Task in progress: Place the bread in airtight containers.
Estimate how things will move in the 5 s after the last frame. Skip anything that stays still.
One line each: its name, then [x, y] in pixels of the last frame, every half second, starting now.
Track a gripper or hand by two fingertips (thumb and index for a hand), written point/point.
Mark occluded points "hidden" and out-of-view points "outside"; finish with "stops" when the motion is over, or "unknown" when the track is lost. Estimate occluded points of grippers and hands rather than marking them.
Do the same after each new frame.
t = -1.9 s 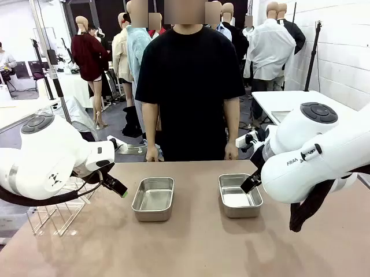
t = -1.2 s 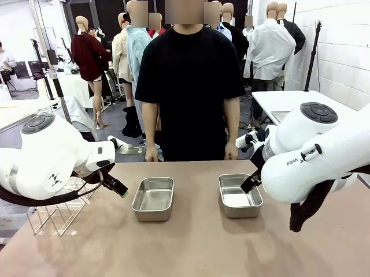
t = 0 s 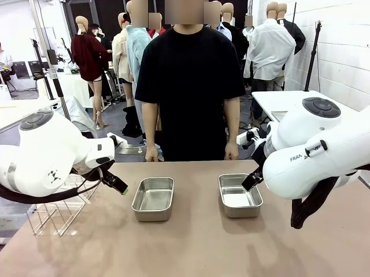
perforated metal tray: [306, 122] [306, 122] [306, 122] [306, 122] [306, 122] [306, 121] [306, 119] [281, 124] [214, 134] [187, 138] [190, 136]
golden croissant: hidden hidden hidden [306, 121] [306, 121] [306, 121] [306, 119] [278, 119] [203, 130] [172, 135] [176, 133]
golden croissant: hidden hidden hidden [302, 116] [302, 116] [302, 116] [302, 113] [286, 116] [225, 130] [199, 134] [202, 133]
metal tongs: hidden hidden hidden [317, 129] [317, 129] [317, 129] hidden [252, 126] [182, 130] [148, 132] [152, 131]
hand on the left: [156, 162]/[150, 163] [156, 162]/[150, 163] [156, 162]/[150, 163] [157, 162]/[151, 163] [179, 156]/[174, 158] [266, 132]/[264, 138] [290, 125]/[287, 133] [254, 121]/[249, 131] [177, 122]/[170, 131] [148, 122]/[140, 130] [152, 120]/[144, 129]
hand on the right: [227, 159]/[233, 160] [227, 159]/[233, 160] [227, 159]/[233, 160] [227, 159]/[234, 160] [237, 148]/[242, 150] [274, 106]/[273, 110] [282, 106]/[280, 110] [281, 110]/[285, 112] [242, 124]/[251, 127] [225, 129]/[236, 133] [228, 127]/[239, 131]
robot's left gripper: [125, 194]/[108, 183] [119, 177]/[101, 169] [100, 166]/[88, 160] [93, 158]/[83, 152] stops
robot's right gripper: [264, 176]/[245, 189] [273, 162]/[253, 174] [289, 138]/[269, 148] [301, 136]/[282, 142] stops

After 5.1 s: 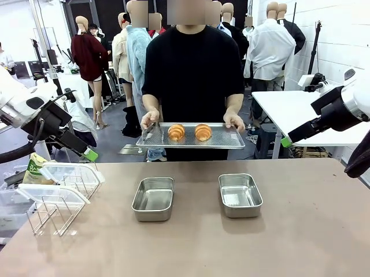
robot's left gripper: [94, 159]/[84, 154] [94, 159]/[84, 154] [94, 159]/[84, 154] [100, 163]/[88, 158] [119, 175]/[102, 174] [130, 183]/[108, 184] [130, 182]/[108, 185] [137, 193]/[114, 195] [144, 193]/[120, 193] [149, 192]/[125, 193] [148, 194]/[125, 196]
robot's right gripper: [303, 137]/[284, 143] [303, 137]/[284, 143] [303, 137]/[284, 143] [303, 137]/[282, 142] [301, 161]/[275, 163] [291, 169]/[265, 169] [290, 168]/[264, 169] [282, 177]/[256, 176] [279, 183]/[253, 182] [275, 188]/[249, 186] [270, 192]/[246, 192]

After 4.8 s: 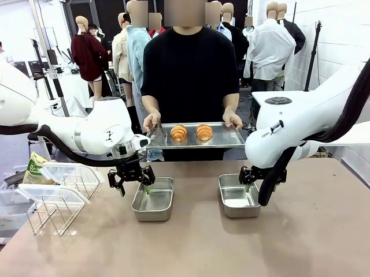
stainless steel container: [153, 199] [153, 199] [153, 199] [153, 199] [152, 196] [150, 192] [148, 187] [142, 176] [139, 167] stops
stainless steel container: [240, 196] [240, 196] [240, 196] [240, 196] [241, 193] [243, 188] [245, 183] [247, 172] [251, 168] [255, 170] [257, 171]
robot's left gripper: [148, 194]/[125, 195] [148, 195]/[125, 196] [150, 197]/[127, 198] [148, 200]/[130, 200] [142, 201]/[135, 202] [138, 201]/[138, 201] [138, 194]/[137, 194] [125, 181]/[124, 181] [124, 167]/[124, 167] [126, 168]/[125, 168] [125, 170]/[124, 170]
robot's right gripper: [272, 191]/[247, 190] [269, 193]/[245, 194] [269, 195]/[245, 196] [263, 197]/[248, 198] [256, 197]/[253, 197] [255, 196]/[254, 196] [255, 192]/[254, 192] [261, 173]/[260, 173] [261, 164]/[260, 164] [270, 171]/[268, 171] [271, 172]/[270, 172]

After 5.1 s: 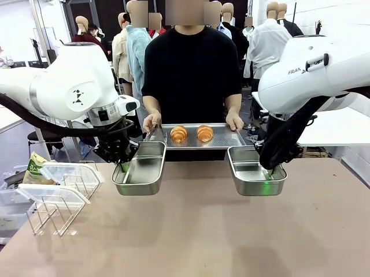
perforated metal tray: [194, 137] [194, 137] [194, 137] [193, 137] [193, 138] [192, 144] [192, 147] [193, 147] stops
golden croissant: [179, 134] [179, 134] [179, 134] [178, 134] [177, 136] [176, 144] [175, 141] [165, 142] [154, 151] [152, 159] [149, 168]
golden croissant: [205, 133] [205, 134] [205, 134] [204, 133] [203, 134] [201, 138] [200, 141] [202, 141] stops
metal tongs: [156, 133] [156, 133] [156, 133] [156, 132] [153, 130] [161, 127] [168, 126] [161, 125] [154, 122] [159, 118] [164, 113]
hand on the left: [154, 124]/[147, 132] [154, 124]/[147, 132] [154, 124]/[147, 132] [158, 123]/[148, 130] [160, 124]/[147, 128] [163, 121]/[153, 126] [169, 117]/[159, 124] [164, 112]/[153, 119] [160, 107]/[147, 113] [163, 106]/[150, 112] [165, 105]/[153, 111]
hand on the right: [234, 129]/[240, 131] [234, 130]/[240, 131] [234, 130]/[240, 131] [233, 130]/[239, 130] [230, 129]/[236, 130] [225, 130]/[231, 131] [224, 130]/[230, 131] [226, 130]/[232, 131] [228, 129]/[234, 130] stops

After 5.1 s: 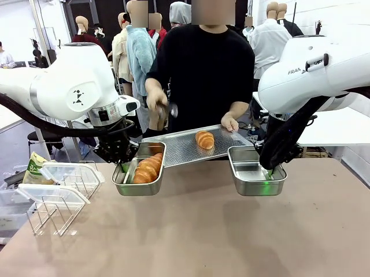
stainless steel container: [140, 168] [140, 168] [140, 168] [140, 168] [140, 174] [145, 193] [145, 203] [146, 203] [146, 206] stops
perforated metal tray: [195, 145] [187, 141] [180, 139] [183, 134] [189, 133] [188, 132] [191, 132] stops
golden croissant: [149, 170] [149, 170] [149, 170] [149, 170] [148, 174] [152, 194] [153, 205] stops
golden croissant: [205, 140] [195, 135] [190, 133] [192, 128] [197, 128] stops
metal tongs: [165, 112] [160, 127] [159, 131] [161, 127] [166, 126] [166, 126] [168, 126] stops
hand on the left: [166, 104]/[154, 111] [161, 121]/[150, 127] [157, 126]/[146, 132] [161, 122]/[149, 127] [168, 119]/[157, 125] [169, 119]/[157, 123] stops
hand on the right: [231, 130]/[236, 131] [221, 127]/[226, 128] [211, 125]/[217, 125] [214, 121]/[220, 121] [221, 120]/[227, 121] [222, 120]/[228, 121] stops
robot's left gripper: [126, 171]/[125, 171] [126, 171]/[125, 171] [126, 171]/[125, 171] [126, 171]/[125, 171] [125, 175]/[125, 175] [131, 195]/[130, 195] [132, 204]/[131, 204] [133, 204]/[132, 204] [136, 203]/[129, 203] [141, 199]/[123, 199] [143, 198]/[119, 199]

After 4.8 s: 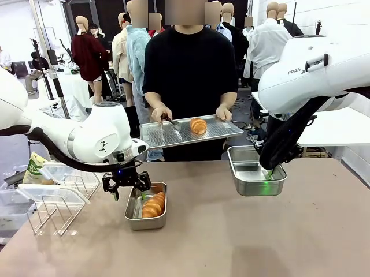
perforated metal tray: [191, 132] [191, 132] [193, 132] [193, 132] [193, 132] [193, 133] [194, 135] [194, 140] [196, 144] [204, 145] [207, 144]
golden croissant: [198, 126] [198, 126] [200, 126] [201, 126] [201, 126] [201, 126] [202, 128] [202, 131] [209, 131] [228, 132] [240, 151]
metal tongs: [169, 126] [169, 126] [171, 126] [171, 126] [172, 126] [172, 127] [176, 122] [186, 117] [197, 118] [211, 112] [228, 121]
hand on the left: [171, 119]/[160, 123] [171, 119]/[160, 123] [172, 119]/[162, 125] [173, 119]/[162, 125] [173, 120]/[162, 125] [173, 120]/[162, 126] [175, 115]/[166, 122] [180, 109]/[173, 117] [189, 106]/[181, 114] [202, 93]/[194, 101] [222, 96]/[213, 105]
hand on the right: [223, 119]/[230, 121] [224, 119]/[230, 121] [225, 119]/[231, 121] [225, 119]/[231, 121] [225, 119]/[231, 121] [225, 119]/[231, 121] [225, 120]/[231, 121] [223, 121]/[228, 121] [223, 120]/[229, 120] [231, 120]/[236, 120] [232, 119]/[237, 120]
robot's left gripper: [143, 199]/[119, 199] [143, 197]/[118, 198] [143, 198]/[118, 199] [143, 194]/[119, 194] [120, 169]/[93, 164] [124, 163]/[99, 159] stops

